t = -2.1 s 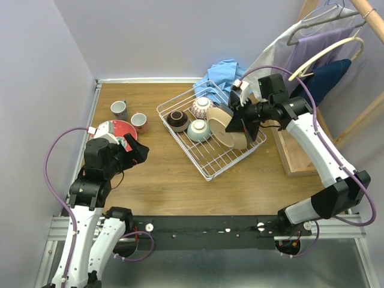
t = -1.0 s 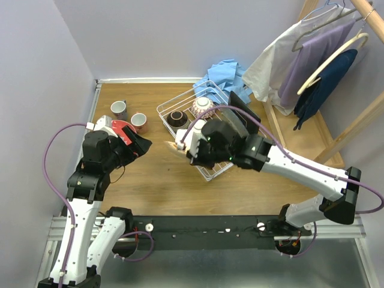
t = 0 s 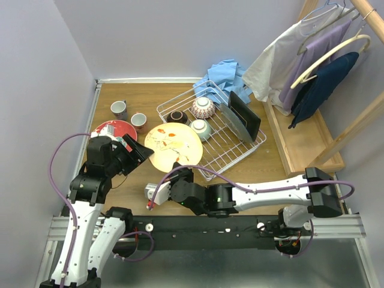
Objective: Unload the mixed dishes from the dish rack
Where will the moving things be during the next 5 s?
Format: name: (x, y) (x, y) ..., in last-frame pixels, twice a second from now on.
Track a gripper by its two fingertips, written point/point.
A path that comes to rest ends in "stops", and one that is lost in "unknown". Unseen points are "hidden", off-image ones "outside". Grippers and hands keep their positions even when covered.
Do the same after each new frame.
cream plate with orange leaves: (173, 148) (168, 153) (166, 156) (163, 156) (155, 151) (135, 147) (120, 148) (116, 146) (115, 143) stops
robot's left gripper: (141, 160)/(153, 151) (144, 162)/(153, 154) (149, 159)/(149, 159) (145, 160)/(145, 160) (139, 153)/(139, 153) (116, 153)/(116, 153) (105, 158)/(105, 158) (102, 157)/(102, 157) (105, 158)/(107, 151) (101, 155)/(106, 144) (99, 159)/(107, 143)
robot's right gripper: (174, 164)/(174, 164) (170, 170)/(170, 170) (168, 172)/(168, 172) (171, 177)/(172, 162) (180, 180)/(188, 158) (200, 169)/(213, 148) (207, 166)/(221, 146) (210, 169)/(224, 148) stops

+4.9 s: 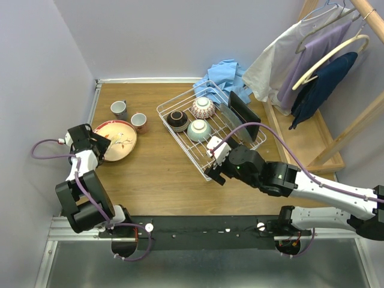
blue and white floral plate: (236, 123) (236, 123) (236, 123) (236, 123) (236, 123) (237, 123) (237, 124) (234, 125) (220, 135) (204, 137) (189, 139)
robot's left gripper: (99, 158)/(107, 143) (91, 159)/(104, 143) (106, 144)/(125, 134) (108, 147)/(129, 140) (112, 150)/(132, 143) (117, 150)/(137, 144) (121, 150)/(141, 144) (124, 149)/(143, 142) (129, 150)/(147, 142) (136, 147)/(152, 138) (136, 144)/(152, 134)
robot's right gripper: (211, 168)/(224, 148) (206, 149)/(222, 132) (224, 127)/(243, 117) (228, 126)/(239, 121) (232, 124)/(234, 123) (234, 123)/(235, 122) (236, 120)/(237, 119) (234, 126)/(235, 125) (222, 139)/(222, 137) (205, 147)/(206, 145) (188, 156)/(188, 155)

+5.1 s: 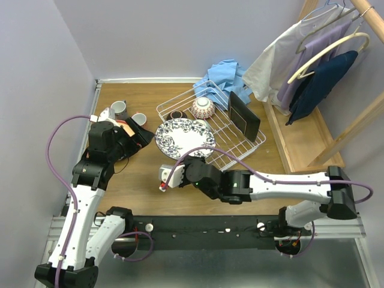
blue and white floral plate: (185, 140) (178, 138) (175, 140) (171, 141) (162, 143) (154, 144) (127, 142) (112, 143) (112, 145) (113, 143) (114, 141)
robot's left gripper: (137, 144)/(153, 134) (143, 147)/(155, 137) (150, 149)/(157, 143) (157, 144)/(157, 144) (155, 151)/(155, 151) (139, 149)/(139, 149) (108, 146)/(108, 146) (100, 154)/(100, 154) (102, 154)/(102, 152) (103, 163)/(106, 148) (100, 161)/(108, 144)
robot's right gripper: (184, 157)/(184, 155) (175, 157)/(175, 155) (168, 159)/(168, 157) (169, 161)/(170, 158) (171, 173)/(177, 153) (197, 156)/(212, 136) (199, 161)/(214, 143) (206, 163)/(221, 145) (210, 165)/(225, 147) stops

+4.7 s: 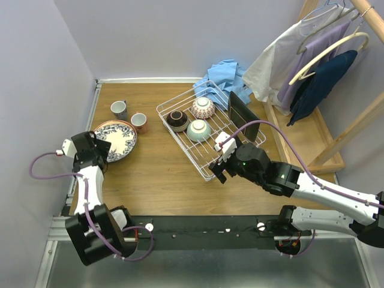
black square floral plate: (244, 116) (244, 116) (244, 116) (244, 116) (244, 116) (244, 117) (243, 119) (238, 120) (232, 120) (226, 120) (205, 143)
robot's left gripper: (100, 162)/(106, 145) (100, 163)/(109, 146) (98, 161)/(112, 146) (115, 149)/(134, 141) (121, 149)/(140, 143) (123, 150)/(141, 143) (127, 149)/(144, 142) (129, 149)/(146, 141) (131, 149)/(147, 141) (135, 149)/(150, 140) (140, 147)/(153, 136)
robot's right gripper: (212, 167)/(226, 149) (211, 165)/(225, 147) (212, 133)/(230, 119) (238, 106)/(256, 100) (235, 109)/(242, 106) (238, 109)/(239, 109) (238, 111)/(238, 111) (241, 108)/(241, 108) (247, 99)/(247, 99) (225, 115)/(225, 115) (199, 150)/(199, 150)

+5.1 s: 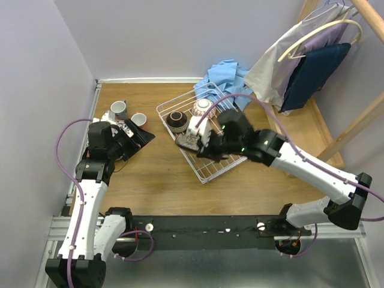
black square floral plate: (202, 146) (190, 142) (189, 136) (188, 139) (184, 142) (151, 138) (123, 142) (105, 145) (111, 143) (112, 141) (112, 139)
robot's left gripper: (140, 146)/(153, 135) (151, 140)/(164, 130) (163, 143)/(173, 136) (165, 137)/(169, 135) (163, 137)/(163, 137) (134, 141)/(134, 141) (104, 151)/(104, 151) (91, 158)/(91, 158) (97, 153)/(97, 152) (92, 155)/(96, 144) (84, 151)/(95, 134)
robot's right gripper: (198, 153)/(198, 153) (186, 159)/(186, 159) (183, 154)/(183, 154) (183, 158)/(183, 158) (181, 165)/(182, 154) (182, 170)/(190, 147) (192, 164)/(206, 143) (206, 164)/(221, 147) (208, 166)/(223, 149) (208, 167)/(222, 150) (207, 159)/(222, 145)

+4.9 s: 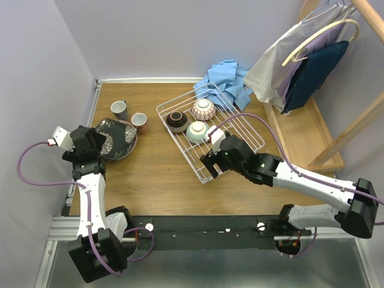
robot's left gripper: (85, 152)/(95, 136) (96, 147)/(113, 135) (113, 148)/(132, 140) (121, 152)/(140, 146) (123, 153)/(142, 146) (124, 153)/(142, 146) (124, 153)/(142, 146) (125, 154)/(142, 147) (126, 154)/(143, 147) stops
robot's right gripper: (207, 164)/(222, 149) (209, 134)/(227, 127) (202, 120)/(218, 120) (195, 126)/(209, 129) (196, 124)/(209, 128) (201, 122)/(214, 126) (206, 121)/(221, 123) (203, 125)/(216, 127) stops

